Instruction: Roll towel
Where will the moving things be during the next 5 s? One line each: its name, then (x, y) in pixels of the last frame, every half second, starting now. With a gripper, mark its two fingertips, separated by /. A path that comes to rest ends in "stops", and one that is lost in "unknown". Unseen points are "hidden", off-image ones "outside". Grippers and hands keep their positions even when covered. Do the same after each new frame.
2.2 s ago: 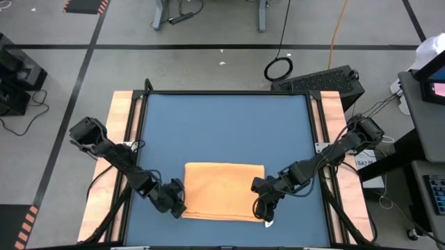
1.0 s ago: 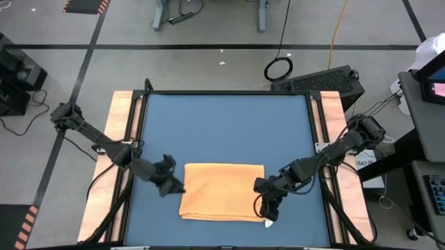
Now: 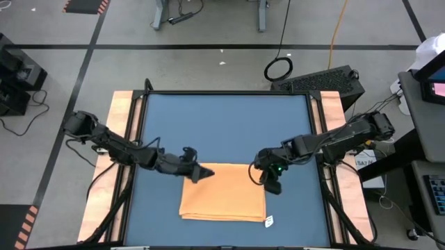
robot's left gripper: (213, 172)/(215, 174) (197, 183)/(198, 184) (194, 173)/(195, 175) (201, 161)/(201, 162) (202, 178)/(202, 180) (201, 201)/(201, 203) (205, 195)/(206, 198) (208, 193)/(208, 195) (207, 196)/(208, 198) (207, 196)/(207, 198) (203, 183)/(203, 185)
robot's right gripper: (260, 182)/(260, 181) (258, 177)/(258, 177) (243, 166)/(243, 166) (241, 170)/(241, 170) (241, 176)/(241, 176) (244, 189)/(244, 189) (244, 182)/(244, 182) (244, 183)/(244, 183) (245, 185)/(245, 185) (247, 187)/(247, 187) (251, 188)/(251, 188)

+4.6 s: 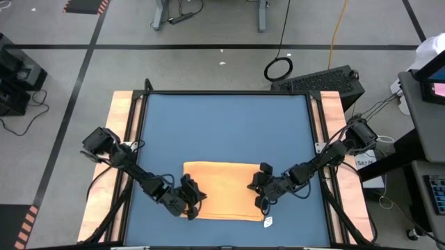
orange towel: (222, 191) (224, 185) (224, 182) (224, 180) (224, 180) (225, 179) (225, 177) (226, 174) stops
robot's left gripper: (206, 196)/(207, 197) (203, 179)/(204, 181) (207, 165)/(208, 167) (205, 187)/(206, 189) (197, 198)/(197, 200) (199, 181)/(199, 183) (202, 173)/(203, 175) (201, 184)/(201, 186) (201, 181)/(202, 183) (205, 171)/(206, 173) (201, 171)/(201, 173)
robot's right gripper: (247, 187)/(247, 187) (252, 190)/(252, 190) (248, 198)/(248, 198) (245, 205)/(245, 205) (249, 194)/(249, 194) (253, 192)/(253, 192) (248, 198)/(248, 198) (251, 191)/(251, 191) (255, 184)/(255, 184) (251, 191)/(251, 191) (245, 196)/(245, 196)

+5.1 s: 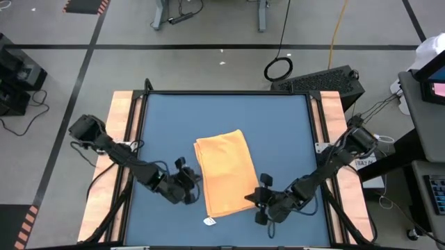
robot's left gripper: (203, 176)/(203, 178) (204, 174)/(204, 176) (201, 156)/(202, 158) (203, 138)/(204, 139) (207, 146)/(207, 148) (204, 154)/(205, 156) (207, 171)/(207, 173) (204, 201)/(203, 212) (217, 207)/(216, 222) (220, 200)/(219, 214) (228, 198)/(227, 213)
robot's right gripper: (245, 198)/(245, 198) (251, 199)/(251, 199) (230, 192)/(230, 192) (223, 195)/(223, 195) (218, 197)/(218, 197) (224, 204)/(224, 204) (238, 206)/(238, 206) (256, 220)/(255, 215) (255, 214)/(254, 205) (253, 211)/(252, 203) (249, 205)/(249, 198)

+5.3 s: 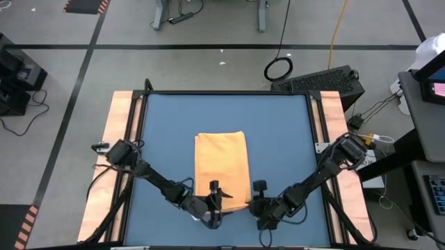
robot's left gripper: (233, 198)/(233, 213) (232, 199)/(233, 213) (231, 198)/(232, 212) (229, 202)/(229, 208) (228, 202)/(228, 207) (228, 201)/(229, 207) (220, 206)/(221, 219) (198, 207)/(197, 219) (199, 206)/(195, 214) (198, 205)/(197, 208) (206, 211)/(206, 212)

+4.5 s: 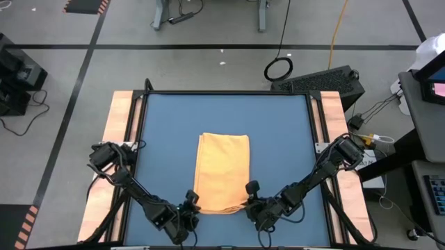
orange towel: (222, 174) (224, 176) (225, 176) (225, 176) (225, 176) (225, 176) (225, 178) (226, 184) (228, 185) (229, 192) (230, 193)
robot's left gripper: (198, 205)/(197, 208) (206, 211)/(206, 212) (207, 204)/(206, 212) (200, 214)/(200, 226) (202, 210)/(203, 223) (206, 210)/(207, 220) (205, 208)/(205, 213) (203, 215)/(203, 216) (204, 219)/(204, 220) (208, 231)/(208, 232) (206, 216)/(207, 218)
robot's right gripper: (240, 205)/(240, 205) (246, 207)/(246, 207) (243, 200)/(243, 200) (243, 198)/(243, 197) (242, 196)/(242, 196) (242, 196)/(242, 196) (243, 197)/(242, 197) (248, 212)/(248, 212) (250, 215)/(250, 215) (254, 230)/(254, 230) (256, 221)/(256, 221)

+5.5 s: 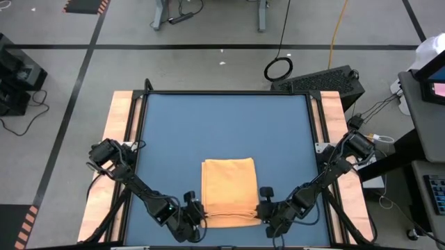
robot's left gripper: (207, 215)/(208, 217) (209, 215)/(209, 216) (209, 217)/(209, 218) (210, 209)/(211, 216) (210, 221)/(210, 234) (212, 216)/(213, 229) (210, 214)/(211, 221) (209, 225)/(209, 226) (211, 223)/(211, 224) (210, 223)/(210, 225) (213, 218)/(214, 219)
robot's right gripper: (253, 216)/(253, 213) (258, 222)/(257, 212) (254, 225)/(253, 211) (254, 223)/(253, 210) (254, 221)/(254, 211) (254, 220)/(254, 214) (254, 219)/(254, 214) (256, 226)/(256, 226) (260, 226)/(260, 225) (261, 230)/(260, 225) (267, 232)/(262, 219)

